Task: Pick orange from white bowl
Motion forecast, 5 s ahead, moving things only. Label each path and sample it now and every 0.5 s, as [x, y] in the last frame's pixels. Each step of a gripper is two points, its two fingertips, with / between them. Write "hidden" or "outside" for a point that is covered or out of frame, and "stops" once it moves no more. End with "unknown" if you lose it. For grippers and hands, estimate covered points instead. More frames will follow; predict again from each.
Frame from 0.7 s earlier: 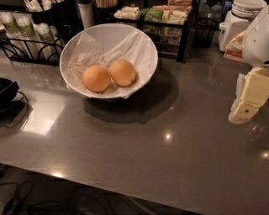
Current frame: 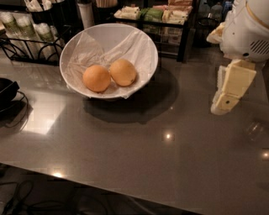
robot gripper: [216, 111]/[208, 39] [202, 105]/[193, 33] [186, 99]/[178, 28] [180, 95]/[171, 26] [170, 90]/[161, 25] [159, 85]/[149, 24] [152, 83]/[143, 24] [141, 81]/[134, 26] [133, 82]/[129, 33] [127, 83]/[126, 41] [124, 84]/[124, 45]

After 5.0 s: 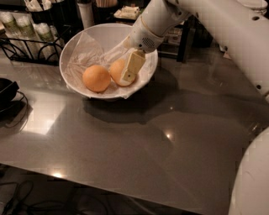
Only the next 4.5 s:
robot gripper: [124, 84]/[124, 45] [122, 84]/[124, 48] [120, 84]/[123, 51] [119, 84]/[122, 52] [119, 84]/[121, 53] [119, 84]/[122, 55] [120, 85]/[123, 57] [120, 85]/[123, 58] [120, 85]/[123, 58] [119, 84]/[122, 57]

